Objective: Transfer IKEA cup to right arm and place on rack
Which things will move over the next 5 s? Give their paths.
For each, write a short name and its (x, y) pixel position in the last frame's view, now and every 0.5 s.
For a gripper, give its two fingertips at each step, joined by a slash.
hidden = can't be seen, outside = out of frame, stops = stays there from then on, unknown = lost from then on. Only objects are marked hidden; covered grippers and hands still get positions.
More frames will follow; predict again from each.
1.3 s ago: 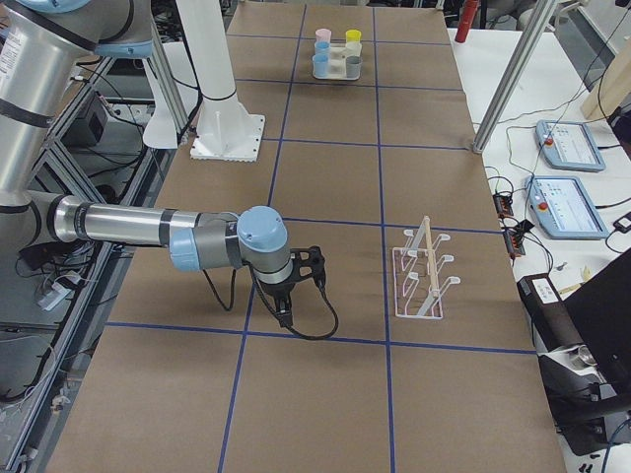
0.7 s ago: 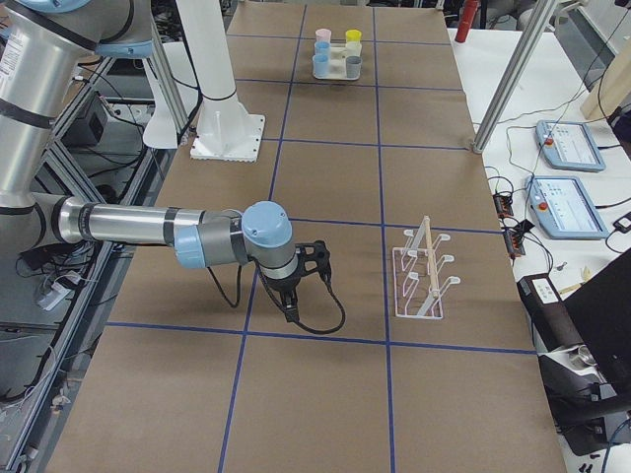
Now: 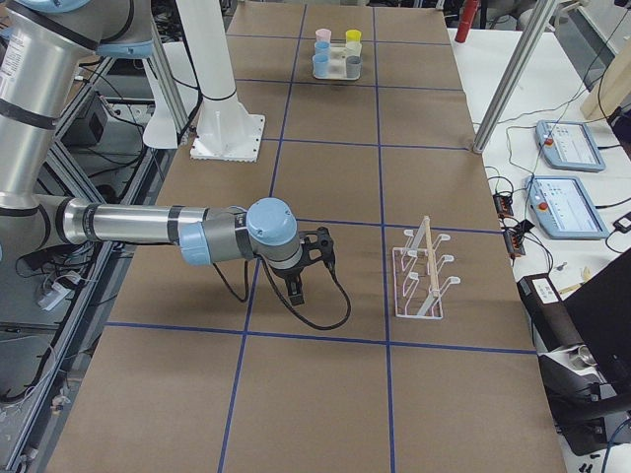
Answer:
robot's left gripper: outside outside outside/(341, 0) (338, 2)/(331, 9) (328, 9)/(323, 14) (322, 20)/(318, 25) (323, 24)/(320, 30) (326, 25)/(323, 32) (328, 27)/(325, 34) (326, 32)/(324, 37) (327, 36)/(326, 37)
robot's right gripper: (292, 264)/(299, 296) (291, 265)/(297, 298) (294, 276)/(298, 309) (293, 277)/(297, 311) (297, 278)/(303, 311) (300, 279)/(309, 312) (302, 278)/(311, 311) (302, 278)/(311, 311) stops

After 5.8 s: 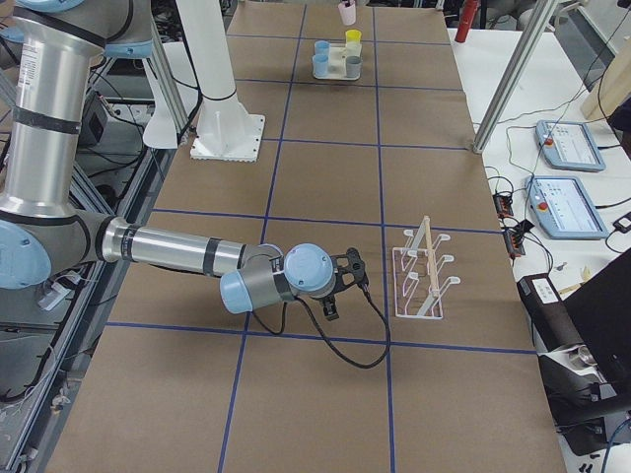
pink cup: (347, 13) (362, 15) (365, 40) (369, 56) (376, 57) (383, 58) (383, 48) (380, 37) (375, 30) (371, 32) (368, 35)
robot's left gripper: (349, 8)/(349, 9) (365, 10)/(365, 10) (371, 34)/(371, 34) (364, 57)/(365, 57) (367, 53)/(367, 53) (380, 61)/(381, 61) (388, 60)/(389, 60) (375, 44)/(375, 43) (371, 38)/(372, 38) (366, 41)/(367, 40) (361, 46)/(361, 45)
robot's right gripper: (321, 274)/(332, 307) (339, 247)/(346, 281) (378, 219)/(386, 252) (412, 163)/(416, 192) (394, 93)/(389, 120) (373, 53)/(364, 80) (368, 43)/(358, 69) (373, 38)/(360, 63) (373, 34)/(360, 59) stops

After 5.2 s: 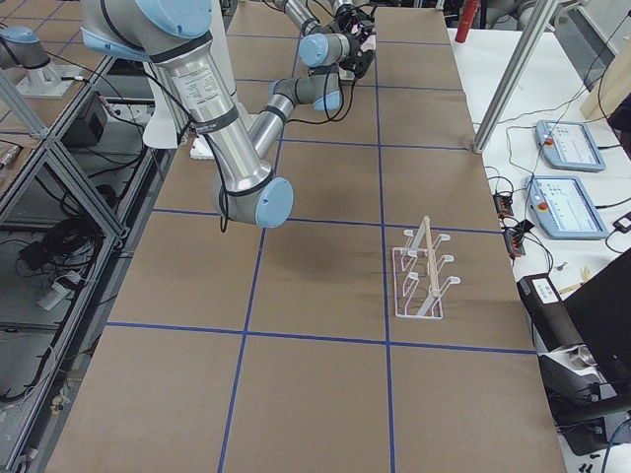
pink cup: (366, 36) (366, 36) (366, 36) (366, 37) (367, 39) (380, 66) (400, 108) (420, 150) (412, 187) (407, 216) (406, 225)
robot's left gripper: (360, 47)/(360, 46) (358, 48)/(358, 47) (358, 48)/(359, 47) (355, 53)/(362, 42) (353, 58)/(366, 37) (354, 59)/(367, 38) (355, 61)/(367, 40) stops
robot's right gripper: (374, 33)/(361, 58) (376, 35)/(365, 56) (377, 35)/(367, 54) (377, 36)/(367, 53) (378, 36)/(368, 53) (386, 53)/(377, 70) (408, 89)/(403, 109) (431, 140)/(430, 159) (425, 187)/(425, 205) (421, 200)/(421, 218) (420, 210)/(420, 227)

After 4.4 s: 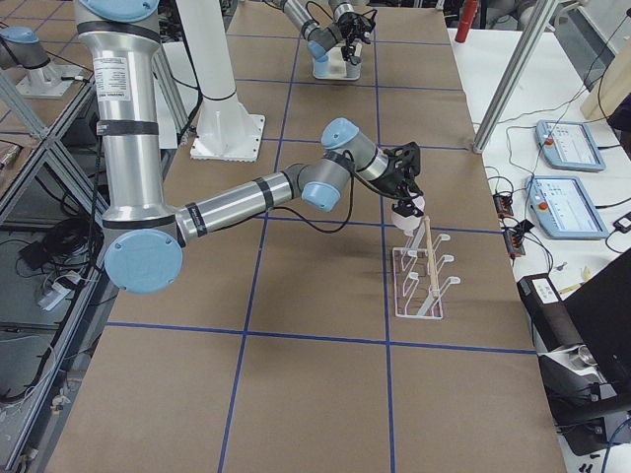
pink cup: (407, 214) (407, 223) (406, 232) (405, 237) (403, 239) stops
robot's left gripper: (356, 64)/(368, 44) (356, 64)/(368, 44) (356, 64)/(368, 44) (356, 63)/(368, 43) (356, 63)/(368, 43) (352, 53)/(360, 34) (361, 31)/(358, 23) (365, 14)/(359, 22) (361, 20)/(356, 30) (356, 22)/(351, 31) (357, 26)/(353, 33)
robot's right gripper: (421, 197)/(421, 215) (421, 206)/(420, 224) (419, 215)/(419, 233) (419, 225)/(419, 242) (417, 217)/(416, 243) (411, 196)/(412, 222) (401, 186)/(401, 212) (393, 183)/(394, 208) (388, 175)/(389, 201) stops

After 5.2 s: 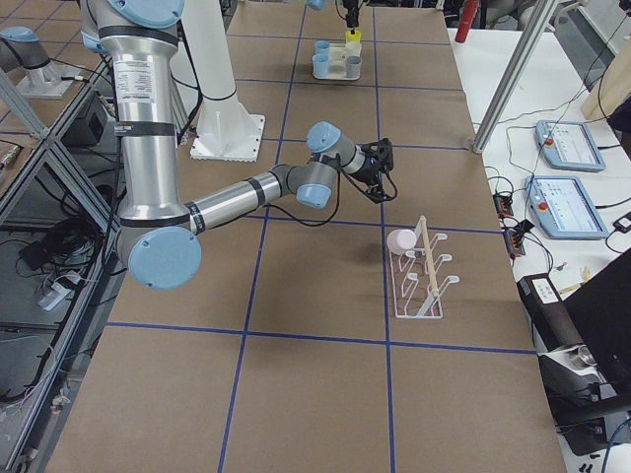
yellow cup: (353, 38) (352, 39) (350, 39) (352, 33) (355, 14) (360, 9) (365, 15) (371, 20) (373, 17) (372, 17) (370, 24)
robot's left gripper: (358, 27)/(354, 34) (357, 30)/(354, 34) (355, 33)/(354, 33) (353, 28)/(353, 28) (356, 4)/(356, 4) outside outside (369, 28)/(369, 27) (370, 24)/(370, 23) (368, 25)/(368, 24) (364, 33)/(364, 32)
robot's right gripper: (387, 173)/(389, 198) (386, 174)/(388, 199) (385, 172)/(387, 197) (383, 170)/(384, 195) (380, 165)/(381, 190) (369, 128)/(366, 154) (360, 81)/(354, 109) (354, 40)/(344, 68) (352, 18)/(339, 44) (365, 20)/(352, 46) (372, 20)/(359, 47)

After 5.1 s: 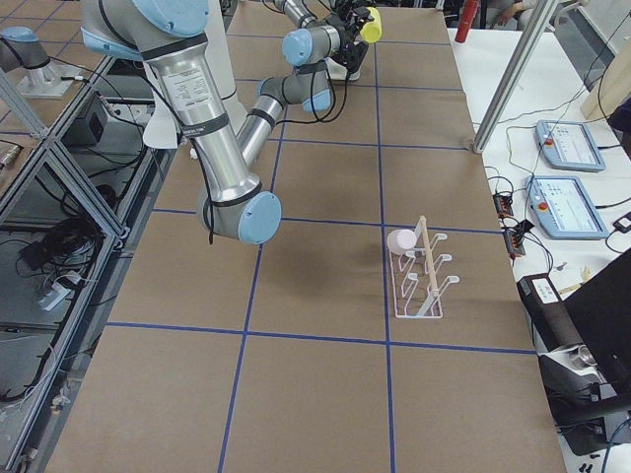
yellow cup: (370, 25) (370, 28) (367, 30) (366, 31) (365, 30) (365, 28) (366, 34) (375, 77) (384, 133) (393, 189) (398, 222)
robot's left gripper: (364, 33)/(365, 33) (364, 36)/(365, 36) (361, 38)/(362, 37) (361, 37)/(361, 37) (361, 37)/(362, 37) (360, 42)/(365, 32) (358, 48)/(369, 23) (362, 49)/(371, 25) (363, 52)/(372, 29) stops
robot's right gripper: (372, 19)/(360, 47) (378, 20)/(366, 49) (382, 22)/(370, 50) (382, 22)/(370, 50) (382, 26)/(372, 50) (382, 28)/(374, 47) (382, 30)/(374, 49) (399, 78)/(394, 99) (414, 139)/(414, 158) (410, 191)/(414, 208) (414, 216)/(419, 232)

